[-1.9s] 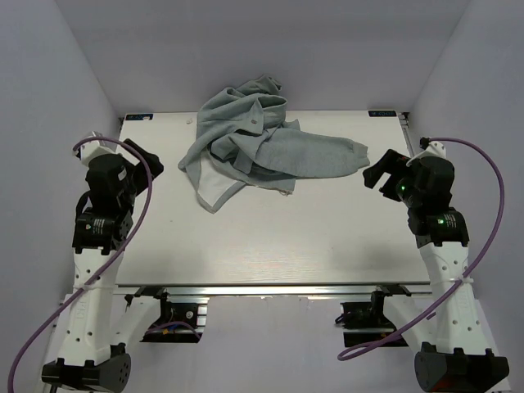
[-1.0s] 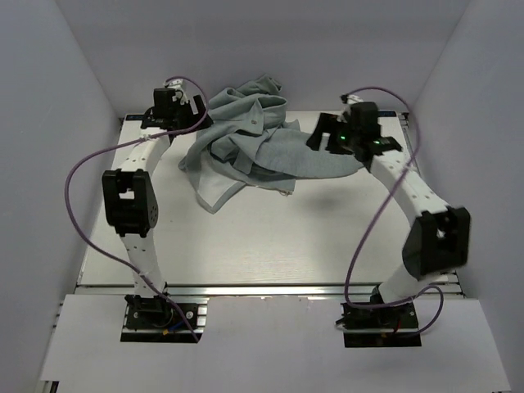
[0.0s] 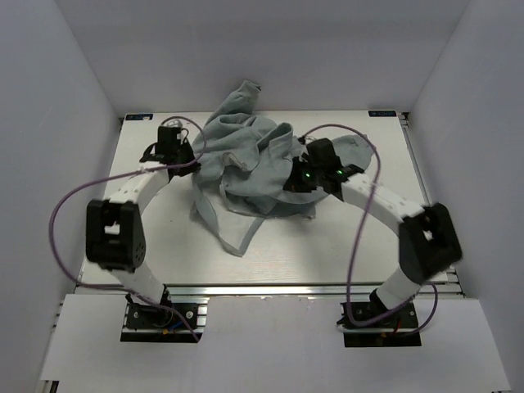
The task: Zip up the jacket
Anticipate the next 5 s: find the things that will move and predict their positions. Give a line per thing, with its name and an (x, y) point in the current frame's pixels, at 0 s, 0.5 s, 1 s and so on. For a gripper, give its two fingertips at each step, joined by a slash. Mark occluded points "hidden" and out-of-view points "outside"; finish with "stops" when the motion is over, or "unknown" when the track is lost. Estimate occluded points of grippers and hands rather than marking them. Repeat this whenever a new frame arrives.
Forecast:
gray zip-up jacket: (264, 171) (262, 192) (262, 200) (263, 194) (267, 163) (280, 177) (264, 196) (267, 205) (269, 209) (271, 205) (279, 193)
robot's left gripper: (197, 167)/(197, 167) (173, 191)/(198, 179) (224, 179)/(248, 186) (245, 181)/(245, 181) (226, 111)/(226, 111) (217, 70)/(217, 70) (224, 89)/(236, 83) (209, 130)/(231, 121) (219, 225)/(241, 218) (224, 215)/(246, 209) (226, 193)/(246, 185)
robot's right gripper: (286, 187)/(286, 187) (312, 217)/(333, 214) (296, 194)/(318, 188) (291, 190)/(291, 190) (309, 143)/(309, 143) (356, 98)/(356, 98) (301, 111)/(303, 111) (308, 167)/(332, 164) (338, 231)/(363, 237) (344, 241)/(348, 242) (380, 173)/(380, 173)

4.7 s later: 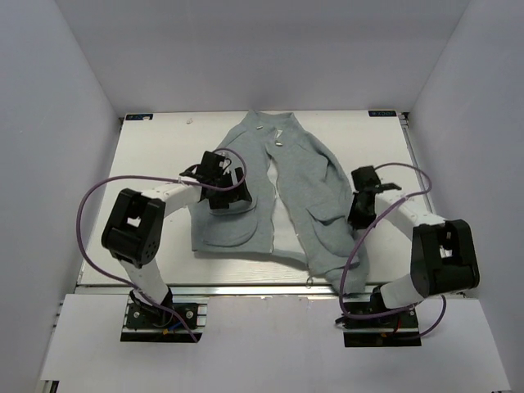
gray zip-up jacket: (277, 199) (282, 187) (287, 176) (289, 171) (289, 171) (289, 171) (289, 173) (287, 180) (287, 180) (286, 180) (286, 185)
robot's left gripper: (228, 205)/(249, 199) (224, 181)/(244, 174) (213, 184)/(235, 178) (201, 208)/(224, 200) (203, 208)/(226, 201) (205, 211)/(227, 204) (206, 211)/(228, 204) (217, 215)/(240, 210) (249, 199)/(275, 201) (255, 201)/(257, 202) (251, 208)/(251, 208)
robot's right gripper: (356, 227)/(356, 227) (393, 139)/(399, 141) (324, 177)/(341, 175) (293, 227)/(307, 224) (301, 227)/(311, 225) (306, 233)/(310, 232) (295, 234)/(295, 234) (278, 257)/(297, 248) (303, 249)/(327, 246) (308, 257)/(331, 255) (303, 258)/(325, 255)

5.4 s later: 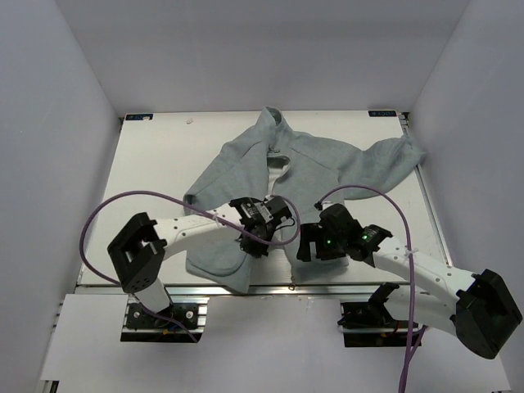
gray zip-up jacket: (287, 196) (287, 197) (288, 193) (291, 175) (292, 165) stops
robot's left gripper: (257, 255)/(257, 255) (254, 248)/(280, 256) (232, 233)/(257, 232) (238, 194)/(261, 191) (228, 192)/(252, 189) (217, 211)/(242, 207) (217, 212)/(242, 208) (216, 212)/(241, 209) (217, 215)/(241, 211) (214, 218)/(240, 214) (236, 241)/(259, 245)
robot's right gripper: (298, 256)/(320, 254) (298, 259)/(320, 256) (297, 256)/(319, 251) (288, 218)/(308, 214) (288, 226)/(308, 218) (295, 242)/(313, 235) (292, 234)/(310, 228) (290, 234)/(307, 228) (286, 234)/(303, 229) (293, 229)/(293, 229) (304, 230)/(304, 230)

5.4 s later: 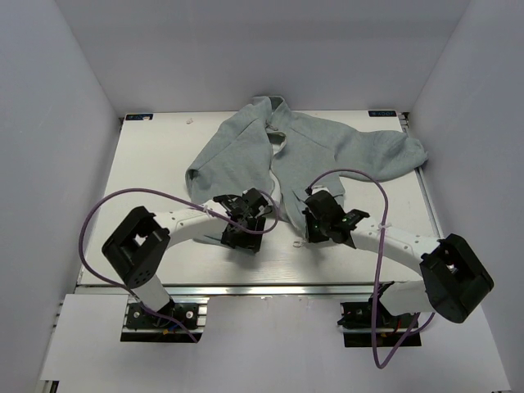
robot's left gripper: (235, 246)/(255, 250) (240, 248)/(252, 251) (254, 248)/(254, 248) (277, 222)/(277, 222) (280, 206)/(280, 206) (282, 201)/(282, 201) stops
robot's right gripper: (307, 235)/(307, 235) (309, 237)/(309, 237) (309, 238)/(309, 238) (305, 225)/(305, 225) (297, 210)/(297, 210) (297, 208)/(297, 208) (299, 201)/(299, 201) stops

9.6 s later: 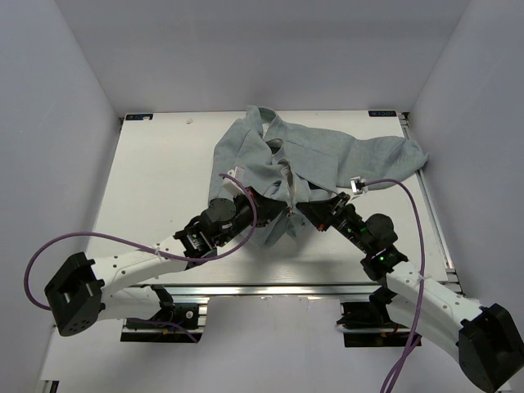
robot's left gripper: (286, 203)/(286, 203) (286, 203)/(286, 203) (284, 203)/(284, 203) (284, 204)/(284, 204) (284, 204)/(284, 204) (283, 204)/(283, 204) (283, 204)/(283, 204) (284, 204)/(284, 204) (286, 207)/(286, 207) (289, 213)/(289, 213) (281, 220)/(281, 220)
robot's right gripper: (297, 202)/(297, 202) (298, 203)/(298, 203) (298, 205)/(298, 205) (297, 205)/(297, 205) (296, 204)/(296, 204) (298, 204)/(298, 204) (297, 204)/(297, 204) (298, 202)/(298, 202) (298, 199)/(298, 199) (297, 192)/(297, 192) (292, 202)/(292, 202)

